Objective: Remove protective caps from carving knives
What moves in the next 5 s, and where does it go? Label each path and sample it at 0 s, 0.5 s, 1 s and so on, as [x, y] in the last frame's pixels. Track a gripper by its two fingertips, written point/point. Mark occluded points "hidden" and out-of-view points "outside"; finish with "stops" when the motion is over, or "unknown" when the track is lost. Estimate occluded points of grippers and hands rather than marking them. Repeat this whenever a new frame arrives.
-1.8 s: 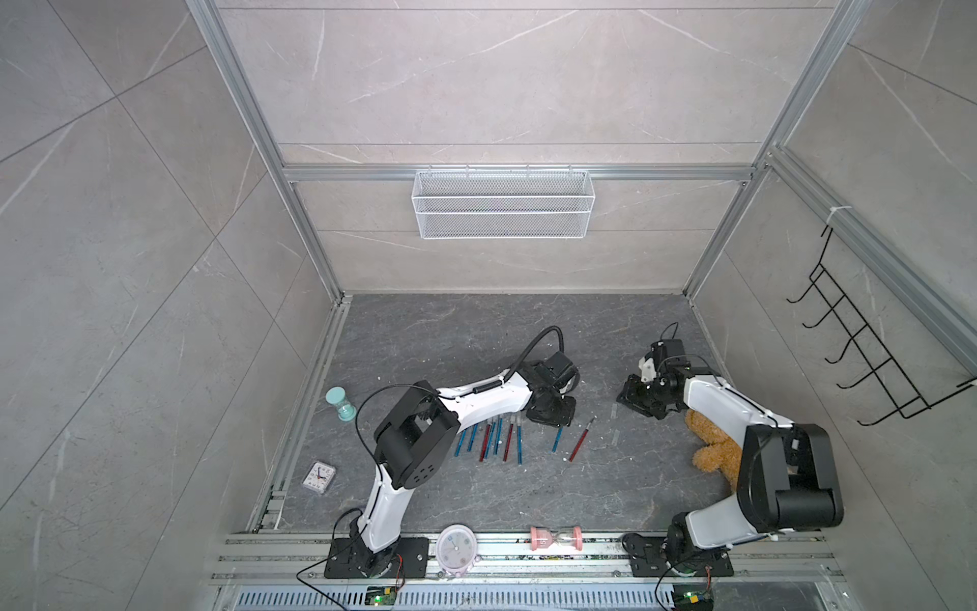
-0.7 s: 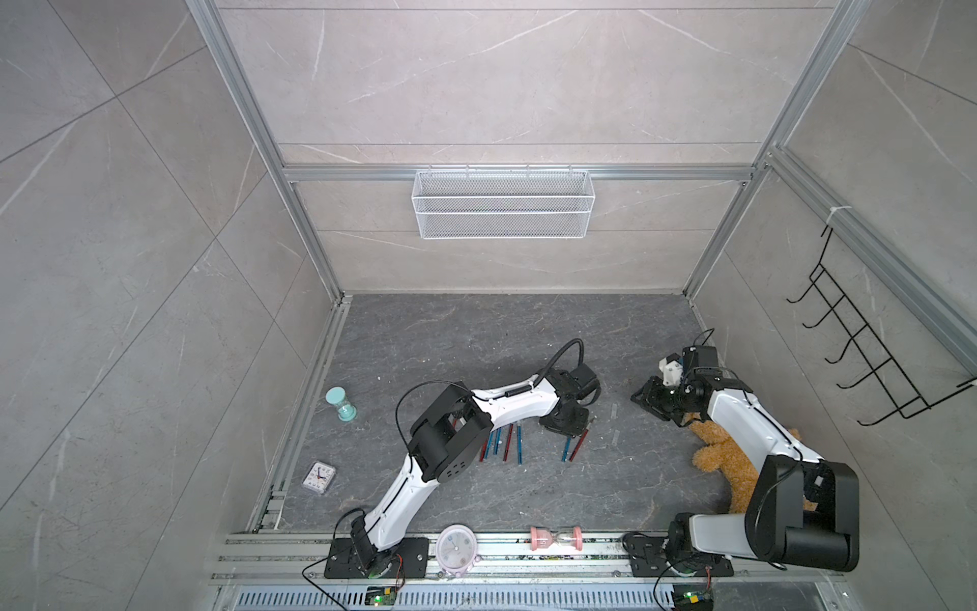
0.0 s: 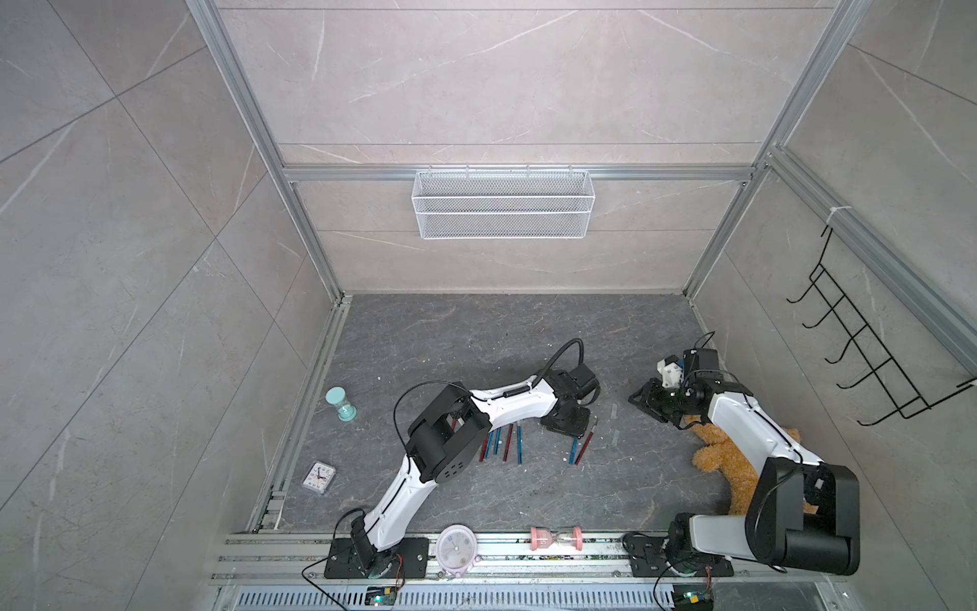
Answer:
blue carving knife: [574, 446] [572, 441] [573, 441] hidden hidden [589, 438] stops
left gripper: [572, 437]/[579, 437] [569, 429]/[576, 429] [566, 427]/[576, 425] [564, 426]/[577, 425] [554, 422]/[569, 420] [537, 414]/[553, 412] [522, 422]/[537, 422] [525, 428]/[542, 428] [525, 435]/[541, 435] [521, 439]/[536, 439] [520, 442]/[532, 442]
right gripper: [627, 399]/[630, 403] [609, 414]/[612, 419] [581, 429]/[584, 433] [566, 435]/[569, 440] [565, 432]/[568, 436] [568, 422]/[571, 426] [577, 406]/[579, 414] [600, 396]/[598, 403] stops

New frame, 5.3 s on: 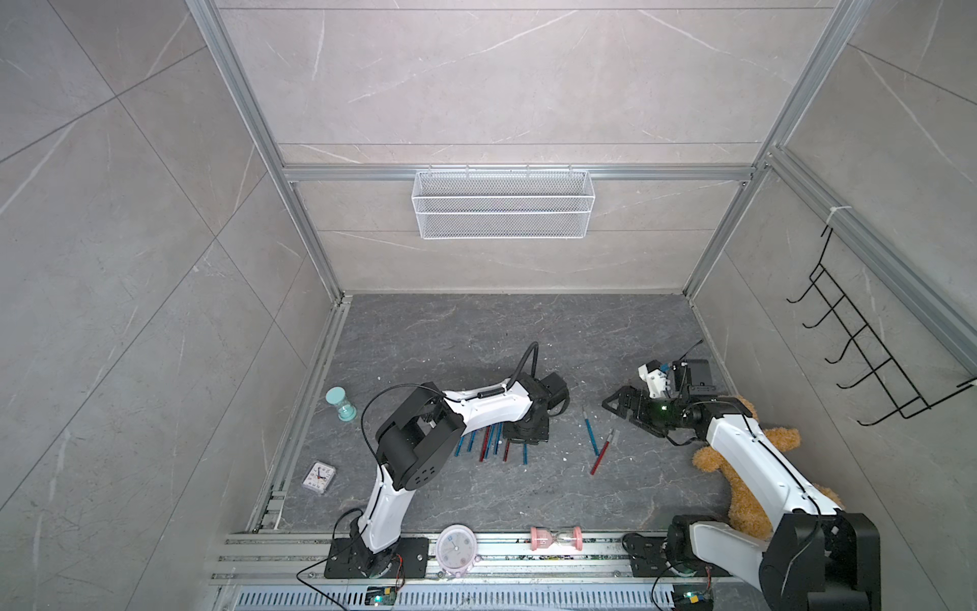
blue carving knife: [525, 445] [527, 445] [534, 441] [551, 434] [559, 430] [560, 429] [560, 429] [560, 429] [560, 428] [560, 432] [559, 439]
left gripper: [522, 443]/[530, 443] [524, 443]/[530, 443] [531, 439]/[537, 439] [548, 431]/[554, 432] [556, 426]/[563, 428] [557, 426]/[563, 428] [557, 426]/[563, 428] [557, 426]/[563, 428] [557, 425]/[563, 427] [557, 428]/[563, 430] [557, 434]/[563, 436]
right gripper: [603, 399]/[603, 406] [603, 400]/[603, 408] [604, 399]/[604, 406] [590, 394]/[589, 403] [571, 393]/[571, 402] [563, 393]/[565, 402] [563, 395]/[565, 402] [563, 396]/[565, 401] [562, 395]/[564, 399] [564, 388]/[565, 391] [567, 376]/[569, 379]

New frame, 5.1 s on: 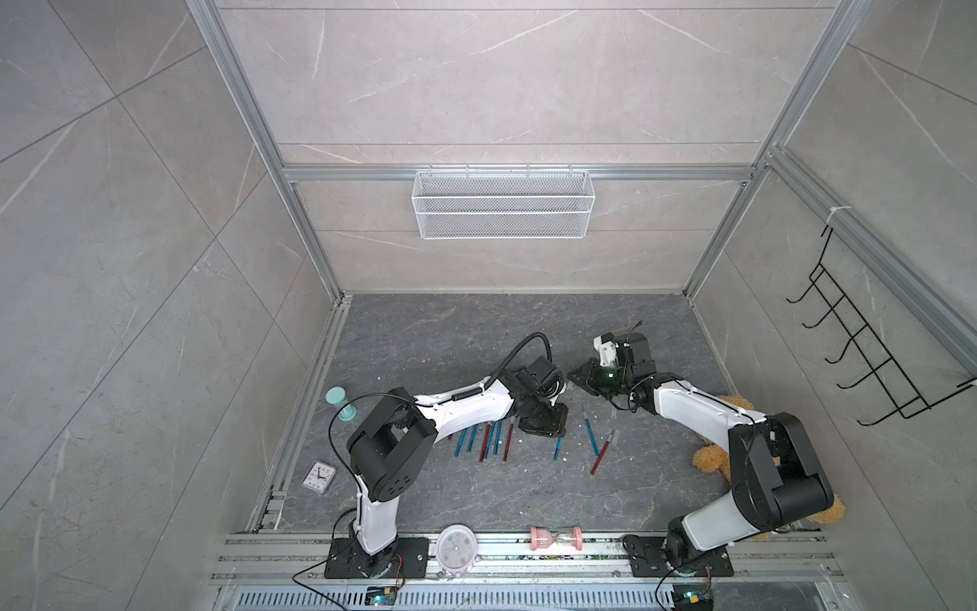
right gripper: [568, 374]/[569, 377] [617, 376]/[618, 379] [638, 400]/[640, 403] [635, 403]/[638, 407] [633, 405]/[636, 410] [632, 401]/[635, 406] [628, 402]/[631, 407] [619, 406]/[619, 413] [605, 413]/[603, 420] [591, 423]/[589, 430] [586, 420]/[585, 428]

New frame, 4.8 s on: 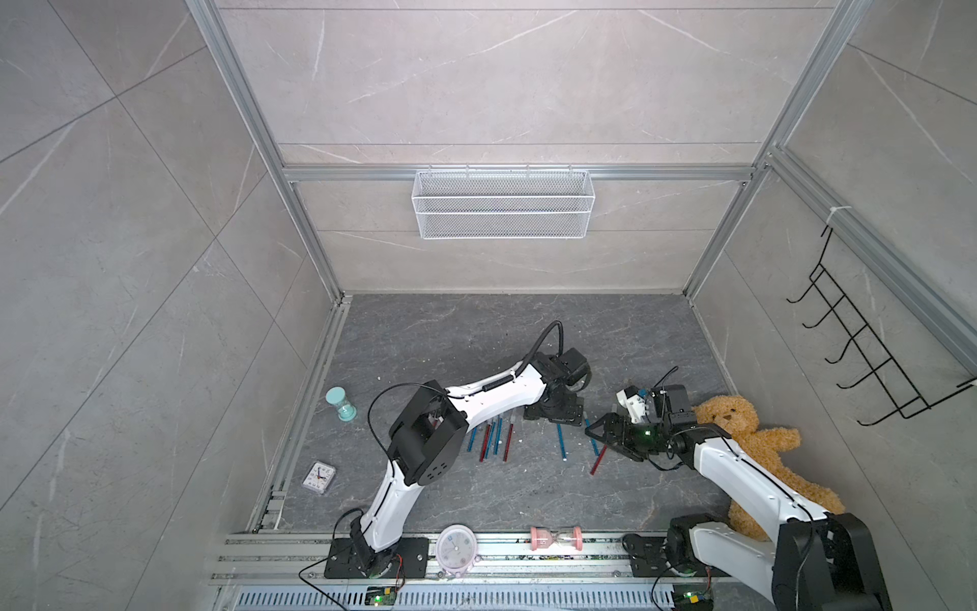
blue carving knife: [560, 438] [565, 437] [569, 435] [577, 435] stops
red carving knife: [508, 438] [508, 438] [508, 438] [508, 438] [508, 438] [509, 439] [510, 441] [512, 441] [515, 441] [528, 437] [542, 432]
left gripper: [557, 423]/[574, 425] [536, 429]/[551, 431] [525, 431]/[542, 432] [519, 432]/[536, 434] [513, 436]/[528, 437] [508, 438]/[523, 440] [508, 438]/[518, 440] [511, 438]/[518, 439] [513, 437]/[519, 437] [525, 433]/[531, 433] [540, 428]/[547, 429]
right gripper: [586, 426]/[585, 434] [586, 411]/[585, 419] [588, 396]/[586, 403] [588, 392]/[586, 399] [588, 391]/[586, 399] [588, 391]/[586, 399] [588, 391]/[586, 399] [588, 391]/[586, 399] [588, 391]/[586, 399] [582, 391]/[581, 399] [576, 391]/[574, 399]

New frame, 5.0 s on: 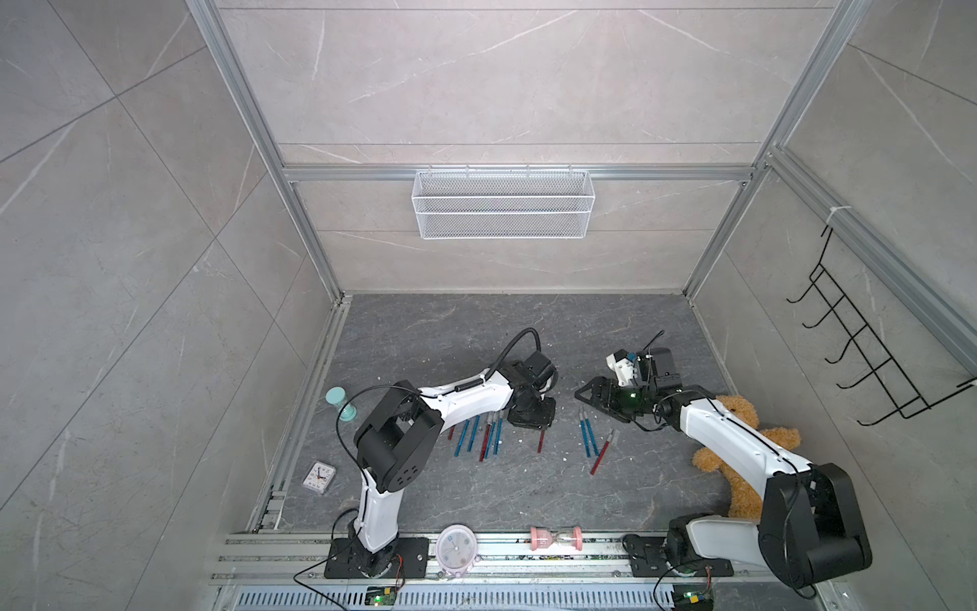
right gripper: [576, 391]/[574, 399] [566, 392]/[566, 400] [557, 392]/[559, 401] [556, 394]/[557, 402] [556, 395]/[557, 401] [556, 396]/[557, 399] [558, 391]/[560, 394] [560, 386]/[561, 390] [565, 370]/[566, 373] [584, 366]/[586, 369] [598, 382]/[600, 385]

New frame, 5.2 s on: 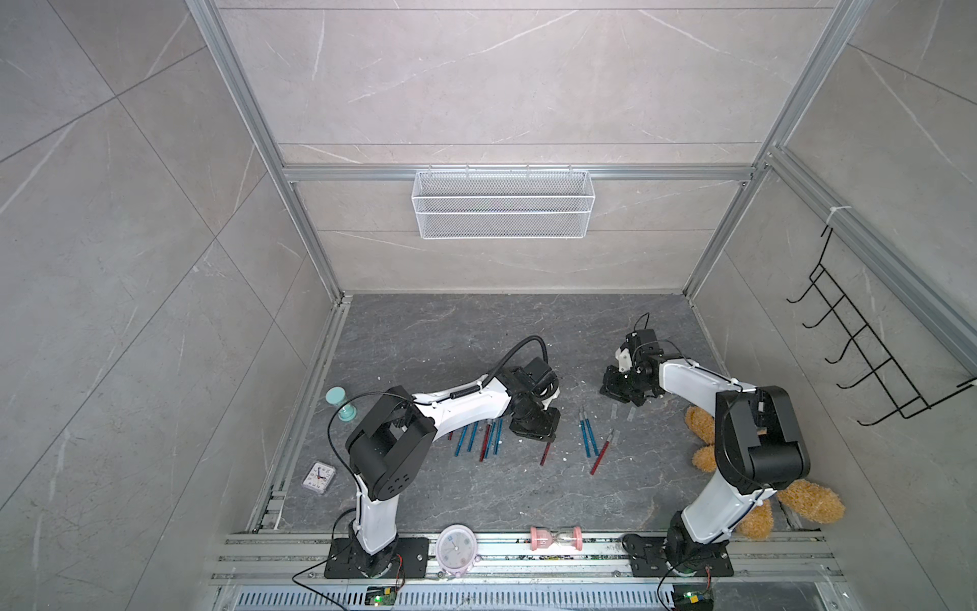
red carving knife: [548, 446] [547, 447] [547, 446] [551, 439] [556, 434] [556, 433] [556, 432] [556, 432] [551, 435] [540, 437] [525, 438]
left gripper: [547, 438]/[553, 440] [546, 439]/[552, 441] [546, 439]/[552, 440] [549, 433]/[555, 434] [553, 428]/[559, 429] [553, 425]/[560, 426] [554, 423]/[560, 423] [553, 422]/[560, 422] [548, 422]/[559, 422] [537, 422]/[553, 420] [519, 423]/[536, 422]
right gripper: [600, 390]/[601, 393] [599, 392]/[601, 396] [599, 392]/[602, 397] [603, 384]/[606, 388] [606, 382]/[609, 386] [592, 404]/[593, 409] [577, 422]/[577, 428] [563, 424]/[563, 430] [556, 429]/[557, 434] stops

